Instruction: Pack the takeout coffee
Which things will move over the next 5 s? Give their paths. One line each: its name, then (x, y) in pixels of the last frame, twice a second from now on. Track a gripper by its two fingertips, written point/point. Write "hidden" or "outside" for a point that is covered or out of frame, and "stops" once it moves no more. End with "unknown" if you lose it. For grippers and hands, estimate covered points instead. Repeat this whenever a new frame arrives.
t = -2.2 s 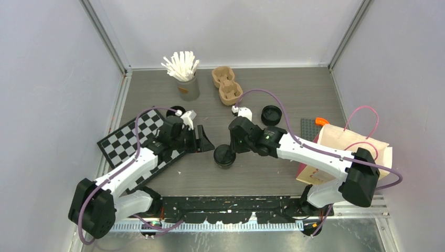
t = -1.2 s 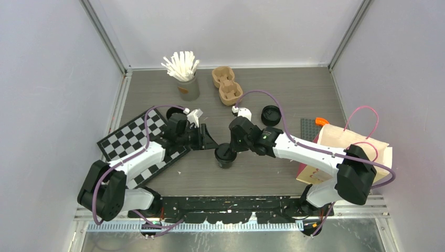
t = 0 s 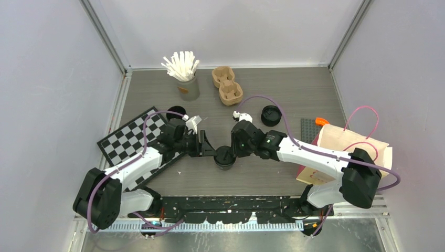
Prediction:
robot's left gripper: (210, 154)/(216, 153) (211, 155)/(216, 154) (211, 154)/(216, 154) (213, 155)/(217, 155) (214, 155)/(218, 155) (213, 134)/(221, 133) (179, 136)/(197, 139) (163, 149)/(182, 153) stops
robot's right gripper: (231, 152)/(235, 152) (231, 152)/(234, 151) (231, 152)/(234, 152) (232, 153)/(235, 153) (232, 153)/(235, 153) (229, 152)/(246, 147) (223, 158)/(238, 147) (218, 159)/(232, 146) stops

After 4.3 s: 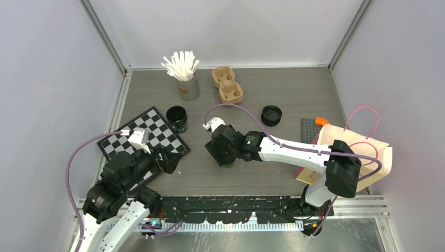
black coffee cup with lid: (226, 157) (227, 157) (227, 157) (227, 156) (236, 150) (259, 134) (255, 124) (245, 113) stops
robot's left gripper: (162, 148)/(181, 153) (162, 148)/(181, 152) (161, 148)/(181, 152) (161, 148)/(180, 152) (161, 148)/(180, 152) (161, 148)/(180, 152) (161, 148)/(180, 153) (161, 148)/(180, 153) (161, 149)/(181, 153) (161, 148)/(181, 152) (163, 132)/(182, 132)
robot's right gripper: (217, 158)/(231, 146) (218, 158)/(233, 144) (218, 158)/(234, 144) (220, 159)/(235, 145) (222, 155)/(236, 143) (253, 131)/(271, 126) (246, 119)/(265, 115) (237, 110)/(255, 107) (237, 109)/(255, 105) (240, 109)/(258, 105) (244, 111)/(261, 107)

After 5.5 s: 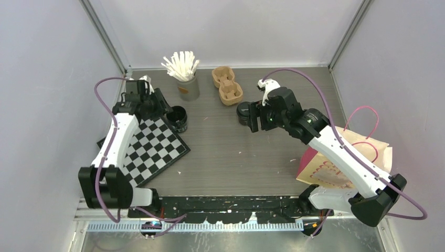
open black cup: (177, 118) (177, 118) (177, 118) (178, 117) (181, 114) (182, 115) (189, 113) stops
stack of black cups: (177, 120) (177, 120) (177, 120) (178, 119) (184, 117) (185, 118) (190, 116) (191, 116) stops
robot's left gripper: (165, 114)/(172, 110) (165, 113)/(169, 111) (164, 112)/(169, 110) (167, 113)/(169, 112) (168, 110)/(169, 110) (169, 111)/(170, 110) (172, 110)/(175, 109) (178, 112)/(184, 110) (179, 111)/(183, 111) stops

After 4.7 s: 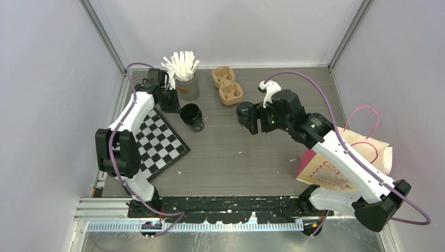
open black cup: (191, 116) (191, 115) (193, 117) (192, 115) (192, 114) (189, 108) (202, 133) (214, 154) (222, 159) stops
robot's left gripper: (181, 112)/(181, 112) (179, 111)/(180, 111) (183, 112)/(183, 112) (183, 110)/(183, 110) (182, 108)/(182, 108) (178, 103)/(178, 103) (184, 118)/(184, 118) (204, 155)/(205, 155) (212, 153)/(213, 154) (208, 154)/(215, 155) (185, 147)/(203, 157)
robot's right gripper: (246, 125)/(262, 119) (246, 125)/(262, 119) (246, 125)/(262, 119) (246, 125)/(262, 119) (246, 126)/(262, 120) (248, 125)/(264, 119) (251, 123)/(268, 118) (253, 119)/(271, 114) (254, 119)/(272, 115) (254, 119)/(271, 114) (260, 111)/(275, 108)

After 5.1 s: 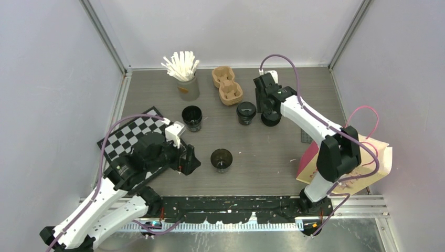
robot's right gripper: (264, 109)/(276, 108) (262, 108)/(269, 108) (262, 110)/(269, 110) (266, 110)/(272, 109) (274, 107)/(281, 107) (276, 110)/(283, 110) (278, 112)/(281, 112) (281, 112)/(281, 112) (283, 110)/(283, 110) (281, 106)/(285, 106) (277, 110)/(282, 109)

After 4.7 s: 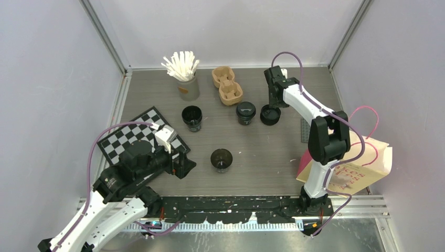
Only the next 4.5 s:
robot's right gripper: (277, 107)/(284, 107) (277, 111)/(284, 110) (278, 112)/(284, 112) (279, 114)/(282, 113) (281, 114)/(282, 114) (282, 114)/(283, 113) (283, 113)/(284, 113) (284, 113)/(284, 113) (285, 111)/(285, 111) (288, 104)/(288, 104)

